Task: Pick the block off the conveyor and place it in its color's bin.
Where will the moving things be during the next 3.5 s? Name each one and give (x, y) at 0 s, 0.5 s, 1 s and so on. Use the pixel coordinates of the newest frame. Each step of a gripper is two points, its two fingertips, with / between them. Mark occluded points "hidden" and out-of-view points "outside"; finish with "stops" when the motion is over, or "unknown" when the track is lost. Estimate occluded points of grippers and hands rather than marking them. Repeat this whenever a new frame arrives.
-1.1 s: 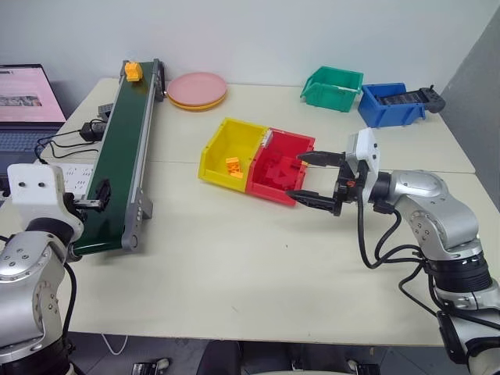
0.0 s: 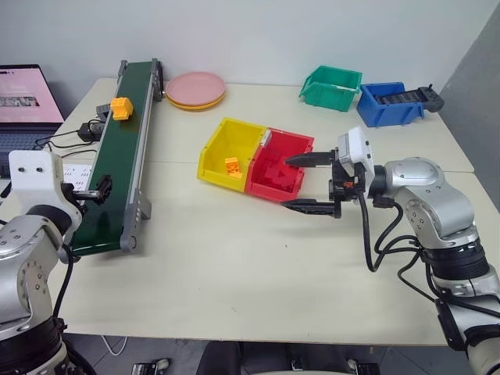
orange-yellow toy block: (122, 109) (116, 130) (109, 155) (104, 184) (110, 199) (161, 158) (215, 143) (222, 164)
left gripper: (109, 177)/(56, 175) (116, 177)/(64, 175) (121, 179)/(71, 176) (122, 186)/(78, 184) (127, 194)/(95, 191) (181, 158)/(149, 151) (232, 139)/(203, 128) (241, 138)/(202, 126)
right gripper: (285, 161)/(280, 204) (285, 168)/(284, 211) (284, 170)/(283, 214) (282, 171)/(283, 215) (285, 168)/(287, 214) (304, 151)/(302, 198) (322, 139)/(312, 186) (323, 144)/(311, 187)

